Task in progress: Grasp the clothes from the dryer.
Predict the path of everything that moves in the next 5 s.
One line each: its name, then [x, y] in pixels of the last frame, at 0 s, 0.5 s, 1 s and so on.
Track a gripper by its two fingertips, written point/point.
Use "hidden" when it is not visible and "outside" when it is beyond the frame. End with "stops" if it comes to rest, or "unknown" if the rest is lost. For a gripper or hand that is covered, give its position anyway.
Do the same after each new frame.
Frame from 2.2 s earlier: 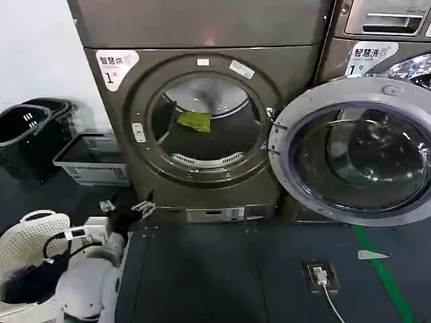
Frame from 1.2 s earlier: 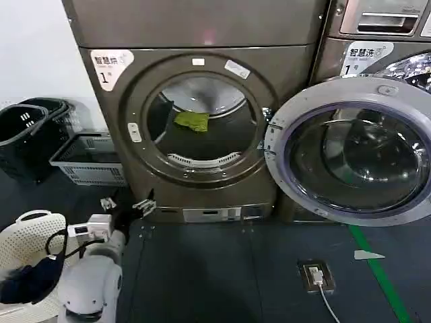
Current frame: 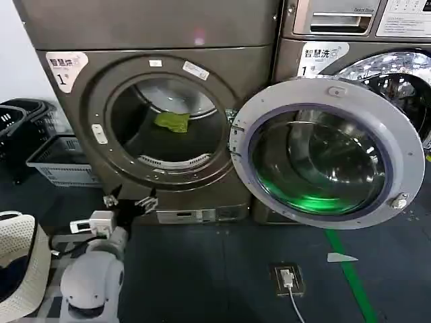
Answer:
yellow-green cloth: [172, 122] [171, 122] [170, 124] [171, 129] [171, 133] [169, 138] [167, 143] [165, 149] [163, 155] hidden hidden

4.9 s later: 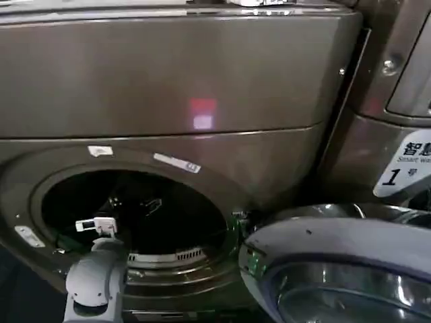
black robot gripper: [126, 184]/[160, 186] [126, 184]/[160, 186] [128, 188]/[160, 190] [129, 180]/[157, 182] [135, 176]/[159, 177] [133, 178]/[155, 179] [135, 177]/[155, 178] [137, 175]/[156, 177] [140, 175]/[154, 176] [145, 175]/[150, 176] [146, 174]/[149, 175]

